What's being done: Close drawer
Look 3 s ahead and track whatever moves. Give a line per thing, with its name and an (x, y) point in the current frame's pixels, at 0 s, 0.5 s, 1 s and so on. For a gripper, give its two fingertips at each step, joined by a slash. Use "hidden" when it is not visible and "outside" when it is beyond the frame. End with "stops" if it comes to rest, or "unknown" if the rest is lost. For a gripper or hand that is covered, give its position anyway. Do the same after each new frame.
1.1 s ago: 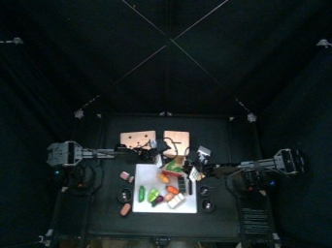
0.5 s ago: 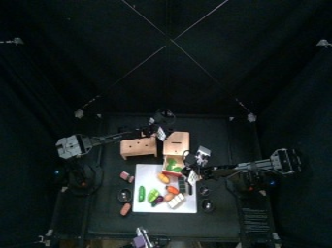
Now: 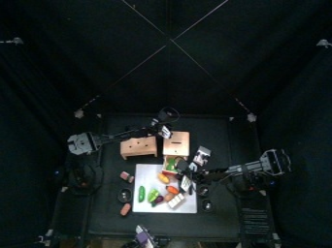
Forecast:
wooden drawer with red front: (173, 166) (173, 165) (174, 164) (174, 161) (175, 157) (175, 153) (175, 151)
robot's right gripper: (175, 178)/(176, 178) (172, 180)/(173, 179) (174, 177)/(175, 176) (175, 170)/(175, 169) (174, 166)/(174, 165) (175, 160)/(176, 159) (174, 157)/(175, 156)

